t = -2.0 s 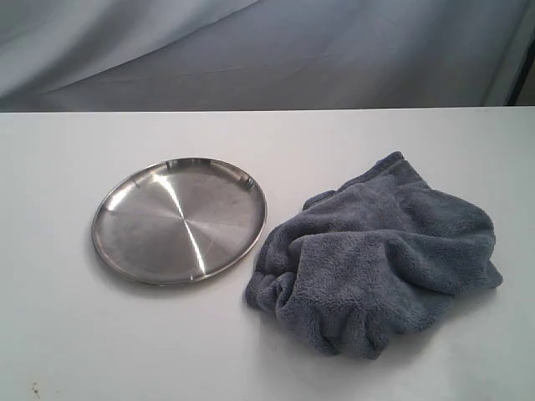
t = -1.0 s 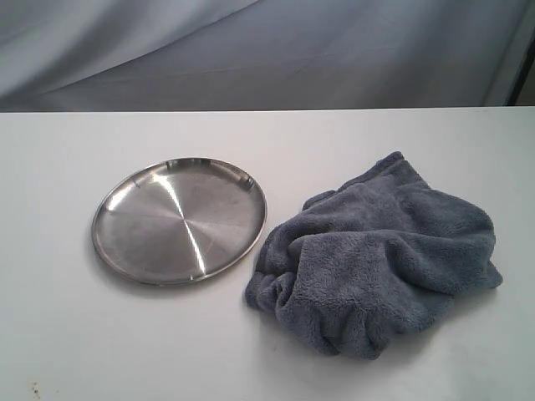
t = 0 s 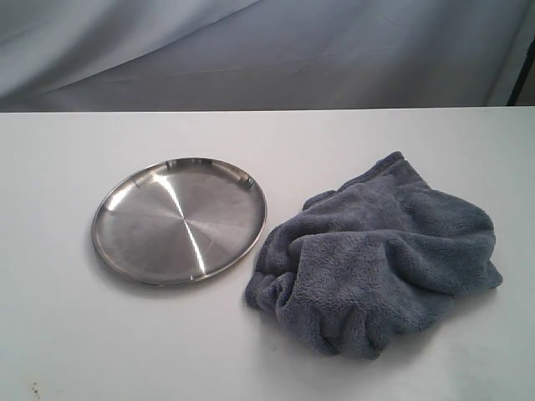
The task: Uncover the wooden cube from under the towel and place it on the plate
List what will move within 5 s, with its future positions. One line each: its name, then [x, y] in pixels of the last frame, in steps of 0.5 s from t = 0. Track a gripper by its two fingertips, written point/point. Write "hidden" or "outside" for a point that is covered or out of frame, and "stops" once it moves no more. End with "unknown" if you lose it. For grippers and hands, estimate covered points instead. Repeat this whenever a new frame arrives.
robot's left gripper: outside outside outside outside outside [244, 209]/[244, 209] [336, 392]/[336, 392] [349, 160]/[349, 160] [253, 280]/[253, 280] [362, 361]/[362, 361] [328, 287]/[328, 288]

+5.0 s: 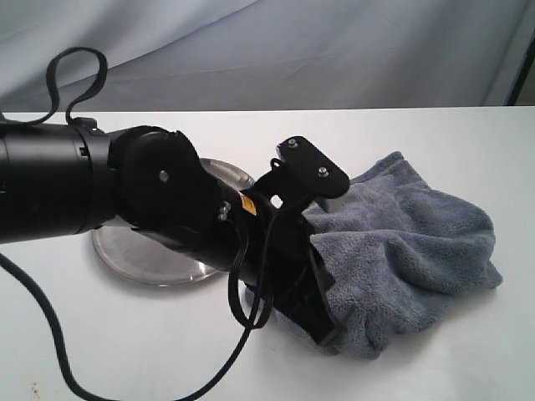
grey-blue towel: [378, 257] [378, 257] [378, 257] [378, 257] [385, 252] [364, 239] [348, 212] [341, 147] [363, 98] [311, 97] [241, 109]
wooden cube: hidden hidden hidden hidden hidden hidden [349, 286] [328, 277] [304, 295] [299, 299] [299, 299]
robot's left gripper: [328, 287]/[328, 288] [258, 245]/[258, 245] [248, 258]/[268, 290] [260, 278]/[302, 340] [312, 298]/[313, 300] [332, 151]/[334, 153] [339, 100]/[341, 102] outside outside outside outside

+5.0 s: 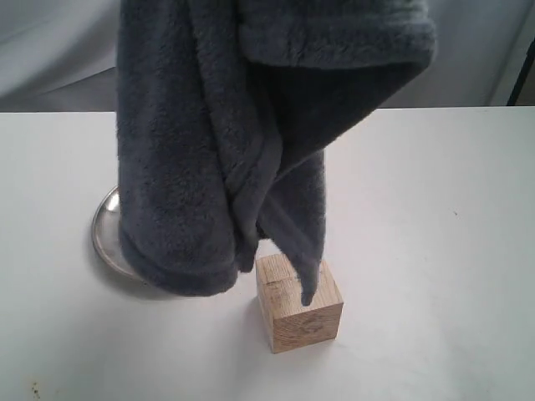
grey-blue towel: [241, 109] [220, 86] [327, 100] [368, 162] [356, 178] stops
robot's left gripper: outside outside outside [335, 116]/[336, 117] [303, 209]/[305, 210] [286, 205]/[345, 235] [274, 157]/[333, 203] [265, 213]/[297, 266] [263, 280]/[264, 281] [266, 262]/[271, 299] [295, 231]/[317, 311]

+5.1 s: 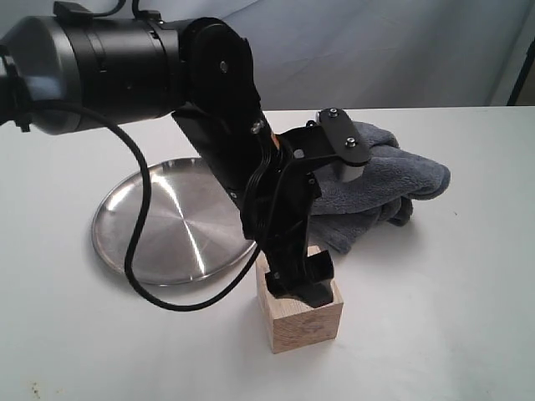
wooden cube: [299, 299] [299, 299] [294, 291] [289, 284] [265, 145] [195, 91] [177, 133] [191, 175] [178, 181] [169, 186] [169, 189]
robot's left gripper: [300, 224]/[325, 302] [297, 261]/[320, 333] [296, 267]/[319, 338] [278, 281]/[290, 343] [256, 92]/[296, 153] [163, 61]/[217, 97] [158, 132]/[205, 167] [178, 160]/[220, 191] [173, 169]/[215, 198] [154, 169]/[198, 193] [153, 175]/[198, 196]

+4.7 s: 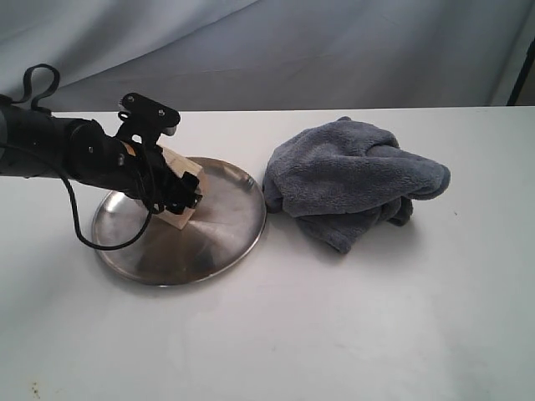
robot's left gripper: [153, 172]/[198, 195] [153, 178]/[199, 196] [143, 175]/[202, 197] [103, 119]/[173, 147] outside outside outside outside outside stops

